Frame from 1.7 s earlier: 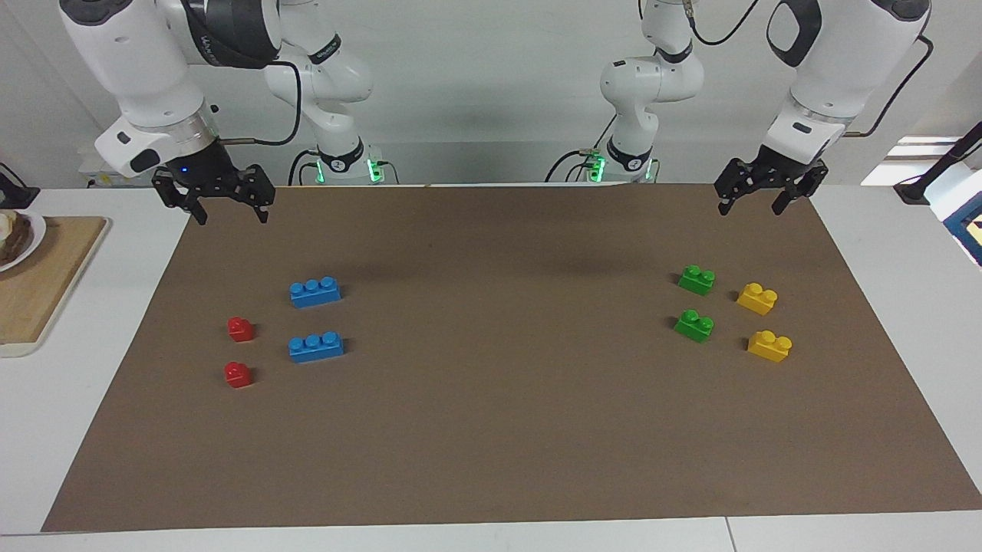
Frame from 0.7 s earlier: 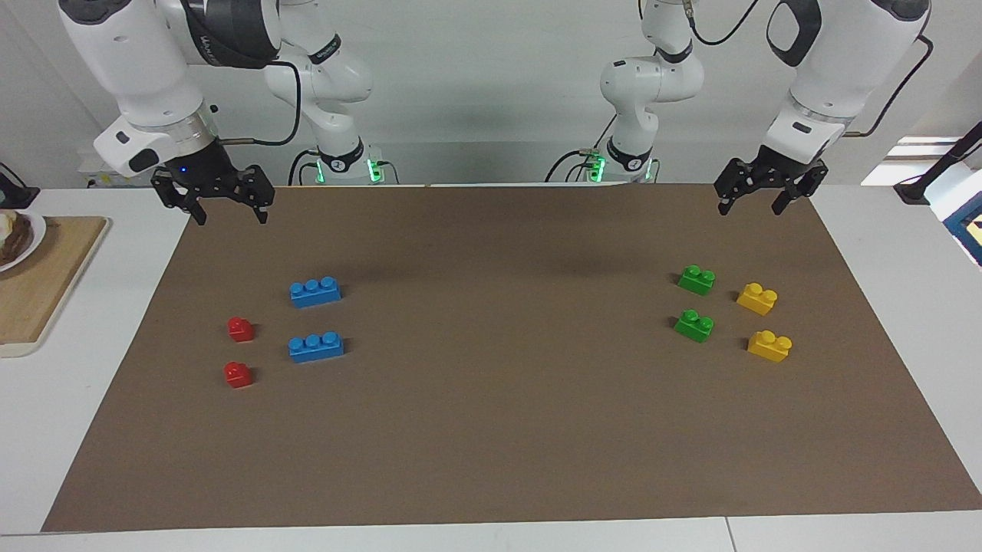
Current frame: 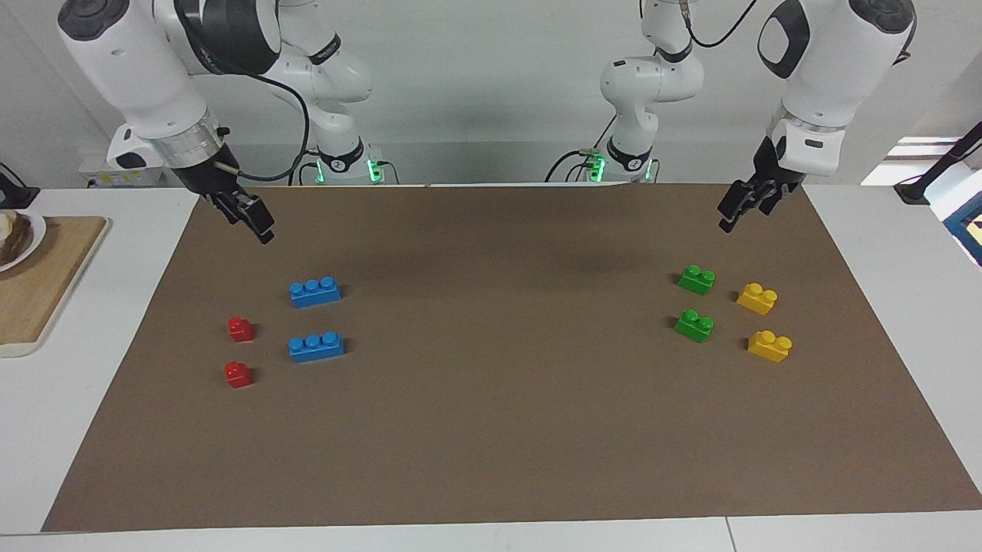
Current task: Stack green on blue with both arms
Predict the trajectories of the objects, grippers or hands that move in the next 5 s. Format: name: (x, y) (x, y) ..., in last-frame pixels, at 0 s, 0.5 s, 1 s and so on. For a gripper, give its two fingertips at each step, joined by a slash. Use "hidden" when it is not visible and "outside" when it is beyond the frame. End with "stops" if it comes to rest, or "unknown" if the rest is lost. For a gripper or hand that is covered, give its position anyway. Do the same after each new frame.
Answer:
blue brick: (316, 347) (316, 347) (316, 347) (316, 347) (316, 347) (316, 347) (316, 347) (316, 347) (347, 345) (386, 342) (504, 328)
robot's left gripper: (726, 232)/(759, 213) (721, 253)/(736, 224) (711, 288)/(721, 256) (706, 315)/(715, 283) (711, 334)/(719, 301) (707, 348)/(714, 316) (706, 350)/(713, 318) (703, 349)/(710, 322) (703, 343)/(706, 331) (703, 343)/(706, 331) (693, 333)/(692, 319)
robot's right gripper: (248, 224)/(273, 245) (262, 248)/(269, 276) (275, 295)/(276, 327) (279, 326)/(280, 359) (285, 336)/(287, 368) (292, 334)/(295, 366) (299, 338)/(301, 369) (300, 341)/(302, 366) (309, 349)/(310, 362) (371, 340)/(371, 356) (493, 325)/(494, 339)

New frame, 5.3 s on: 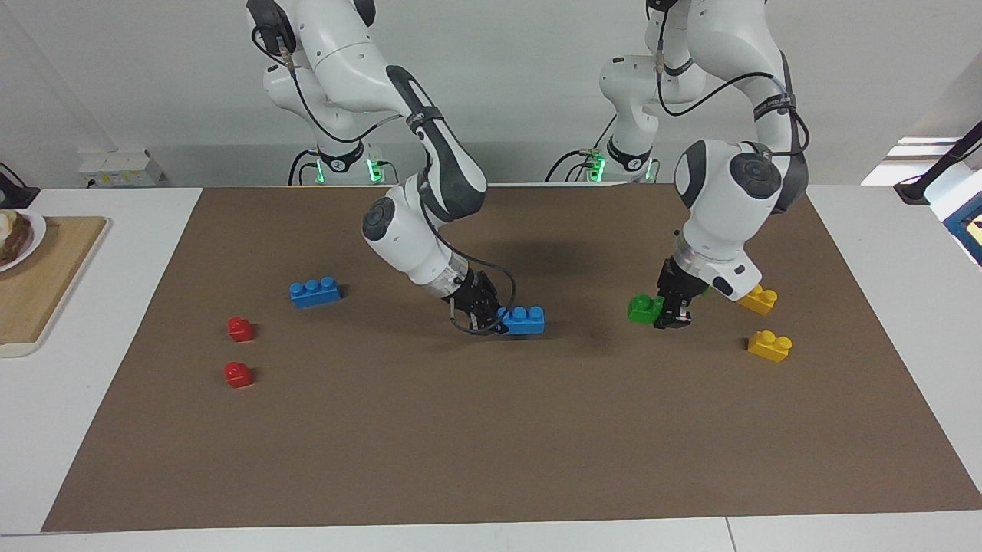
green brick: (646, 310) (604, 303) (546, 288) (527, 298) (524, 304) (521, 306) stops
robot's left gripper: (658, 326)/(656, 312) (590, 312)/(588, 298) (551, 303)/(549, 290) (541, 313)/(540, 301) (540, 321)/(539, 308) (538, 323)/(537, 311) (530, 321)/(530, 309) (530, 325)/(530, 311) (539, 325)/(540, 292) (599, 317)/(606, 284) (659, 317)/(680, 287)
robot's right gripper: (503, 319)/(504, 332) (492, 318)/(492, 331) (491, 317)/(491, 330) (494, 316)/(493, 329) (495, 316)/(494, 328) (494, 316)/(494, 329) (494, 316)/(494, 329) (494, 316)/(494, 328) (493, 312)/(492, 331) (483, 308)/(480, 341) (418, 310)/(419, 347)

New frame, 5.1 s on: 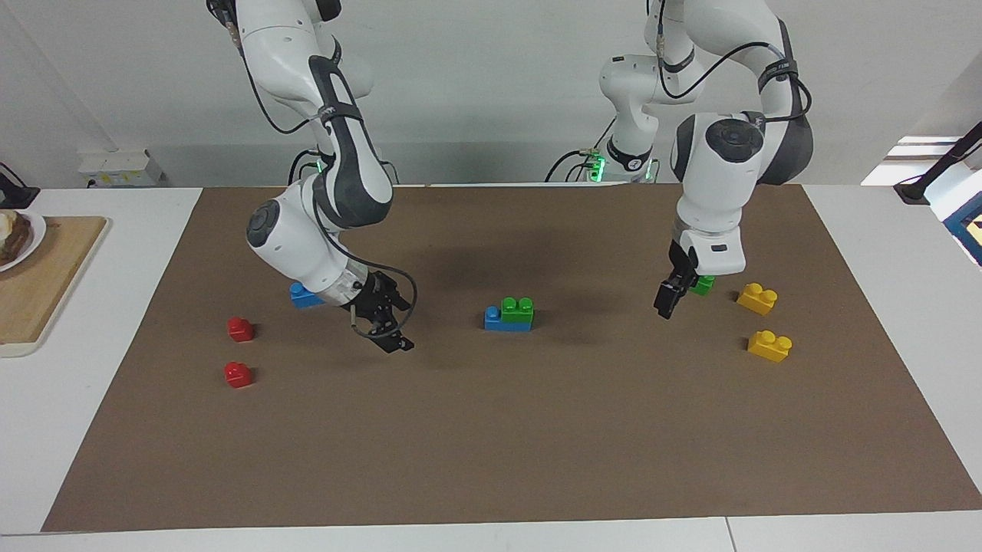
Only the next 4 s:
robot's left gripper: (667, 316)/(690, 286) (724, 292)/(761, 273) (746, 250)/(794, 241) (739, 228)/(788, 221) stops
robot's right gripper: (407, 311)/(410, 347) (308, 316)/(338, 334) (251, 277)/(299, 279) (237, 209)/(290, 208) (235, 205)/(289, 204) (227, 205)/(282, 206) stops

